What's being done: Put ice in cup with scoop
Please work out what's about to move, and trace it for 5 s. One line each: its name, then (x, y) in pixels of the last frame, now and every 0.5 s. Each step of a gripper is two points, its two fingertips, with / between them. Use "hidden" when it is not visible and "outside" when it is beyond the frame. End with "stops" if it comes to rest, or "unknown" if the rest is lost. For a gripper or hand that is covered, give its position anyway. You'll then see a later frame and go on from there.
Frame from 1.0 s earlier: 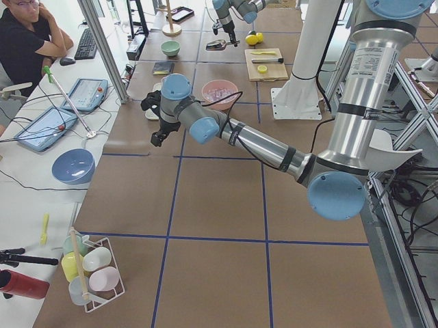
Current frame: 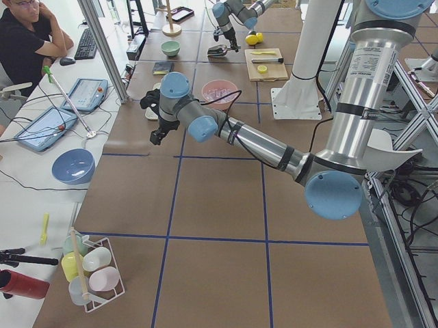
robot's left gripper: (158, 143)/(174, 130) (158, 143)/(174, 130) (159, 147)/(174, 133) (159, 158)/(173, 142) (154, 185)/(170, 168) (169, 228)/(183, 208) (177, 235)/(186, 212) (180, 233)/(185, 209) stops
robot's right gripper: (237, 52)/(237, 51) (237, 53)/(236, 46) (225, 40)/(225, 32) (214, 17)/(213, 11) (215, 8)/(213, 2) (215, 7)/(213, 1) (216, 5)/outside (216, 5)/(215, 0) stops

